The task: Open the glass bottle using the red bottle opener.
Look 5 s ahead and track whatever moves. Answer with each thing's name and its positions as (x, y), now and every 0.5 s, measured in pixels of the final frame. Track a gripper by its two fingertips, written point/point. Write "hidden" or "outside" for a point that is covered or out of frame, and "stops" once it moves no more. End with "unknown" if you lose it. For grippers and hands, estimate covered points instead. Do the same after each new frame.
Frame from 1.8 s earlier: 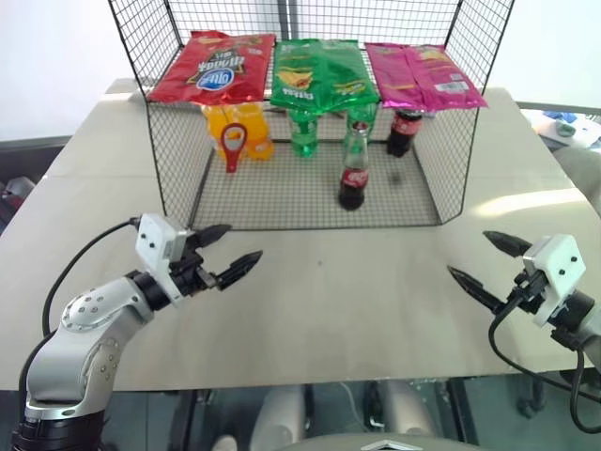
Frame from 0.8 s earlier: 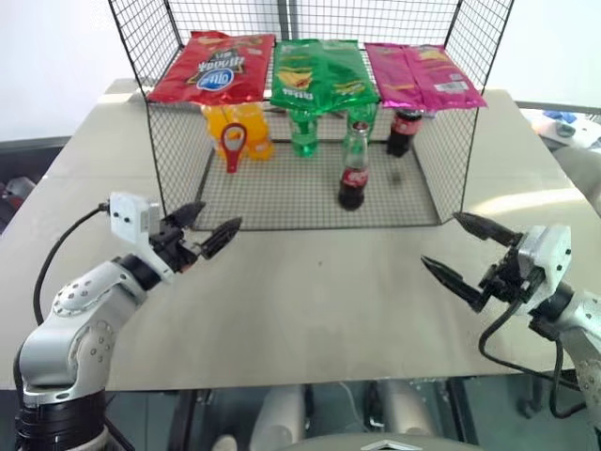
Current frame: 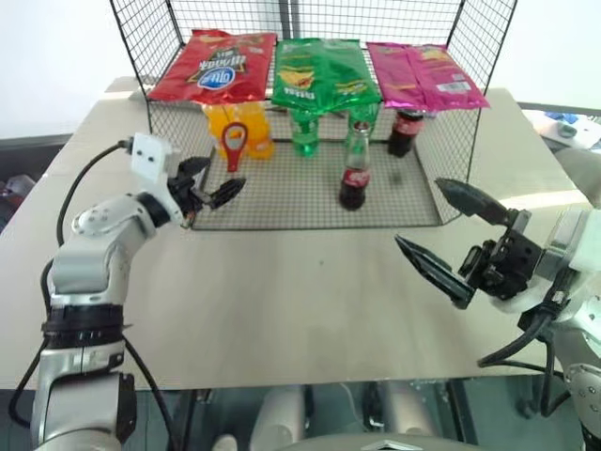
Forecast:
red bottle opener: (233, 146) (233, 146) (233, 146) (233, 145) (233, 144) (234, 143) (235, 142) (281, 158) (327, 174) (373, 161) (393, 165)
left gripper: (210, 160)/(246, 179) (222, 150)/(247, 165) (218, 139)/(244, 154) (217, 137)/(236, 148) (215, 135)/(235, 148) (222, 135)/(235, 143) (228, 135)/(235, 140) (273, 150)/(278, 154) (317, 164)/(321, 168) (364, 153)/(368, 156) (383, 157)/(387, 160)
right gripper: (435, 179)/(394, 235) (441, 186)/(398, 237) (441, 186)/(397, 235) (440, 192)/(397, 240) (441, 199)/(398, 244) (443, 200)/(400, 245) (445, 201)/(401, 246) (437, 204)/(393, 243) (429, 207)/(386, 241) (433, 161)/(398, 204) (424, 151)/(405, 191)

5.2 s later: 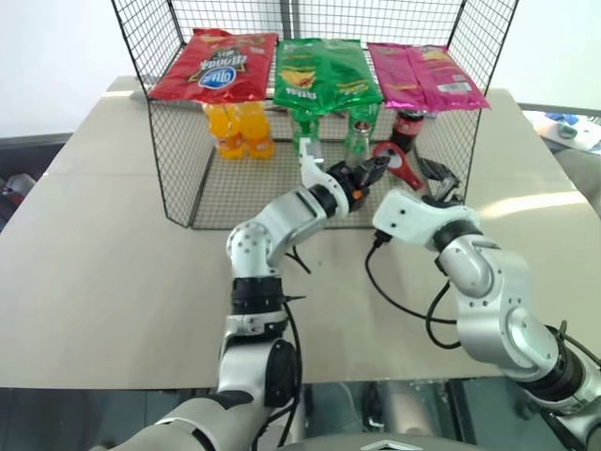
red bottle opener: (396, 164) (395, 163) (394, 166) (394, 170) (409, 169) (419, 180) (433, 180) (443, 180) (445, 183) (436, 177) (411, 180)
glass cola bottle: (355, 169) (355, 169) (355, 169) (355, 169) (355, 169) (355, 169) (355, 169) (355, 168) (358, 168) (361, 185) (360, 214)
red metal bottle cap: (361, 126) (361, 126) (361, 126) (361, 126) (361, 126) (361, 126) (361, 126) (362, 124) (365, 122) (365, 138) (369, 173)
left gripper: (386, 156)/(390, 160) (386, 153)/(390, 157) (385, 157)/(389, 161) (384, 158)/(388, 163) (376, 152)/(381, 156) (292, 193)/(313, 203) (342, 163)/(362, 190) (344, 158)/(369, 179) (352, 158)/(372, 176) (356, 175)/(374, 198) (356, 202)/(371, 229)
right gripper: (417, 157)/(404, 193) (408, 163)/(400, 190) (409, 160)/(399, 188) (402, 169)/(397, 178) (419, 168)/(415, 177) (430, 179)/(425, 190) (444, 180)/(439, 192) (456, 181)/(450, 193) (457, 184)/(451, 195) (450, 179)/(442, 191) (425, 182)/(417, 194)

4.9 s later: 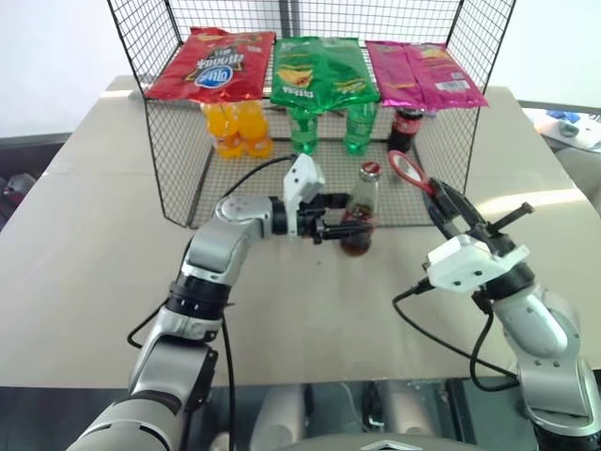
red bottle opener: (417, 176) (386, 198) (375, 204) (368, 205) (366, 205) (367, 205) (377, 204) (386, 201) (393, 184) (410, 206) (420, 247)
glass cola bottle: (362, 211) (354, 226) (351, 230) (348, 230) (346, 230) (346, 230) (351, 231) (355, 230) (355, 233) stops
red metal bottle cap: (371, 169) (363, 188) (359, 193) (354, 194) (352, 195) (353, 195) (360, 197) (368, 197) (348, 203) hidden hidden
left gripper: (358, 199)/(373, 226) (351, 213)/(366, 241) (347, 217)/(362, 247) (344, 216)/(359, 246) (342, 216)/(356, 247) (342, 216)/(355, 247) (347, 218)/(360, 249) (351, 218)/(364, 250) (351, 219)/(365, 249) (349, 219)/(365, 248) (346, 220)/(364, 249)
right gripper: (431, 179)/(424, 190) (399, 197)/(392, 209) (388, 204)/(382, 215) (381, 206)/(374, 216) (379, 205)/(373, 216) (380, 204)/(375, 215) (391, 203)/(387, 214) (400, 196)/(397, 209) (406, 181)/(402, 192) (418, 210)/(412, 217) (424, 254)/(418, 258)

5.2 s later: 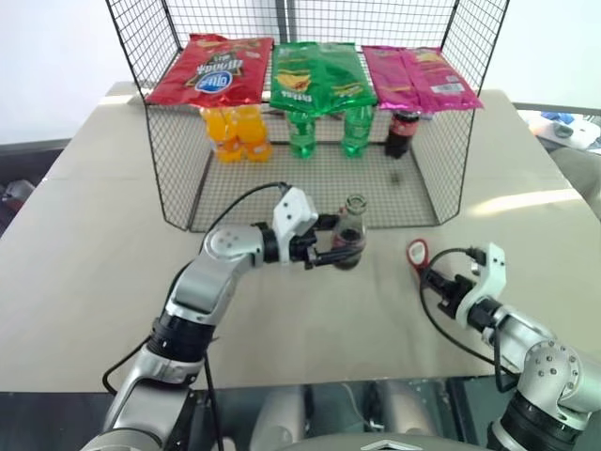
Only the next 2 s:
left gripper: (345, 221)/(362, 249) (342, 222)/(361, 250) (324, 218)/(344, 249) (304, 214)/(325, 247) (275, 214)/(298, 248)
right gripper: (424, 268)/(418, 272) (428, 272)/(399, 269) (440, 266)/(407, 272) (447, 257)/(414, 276) (465, 263)/(431, 291)

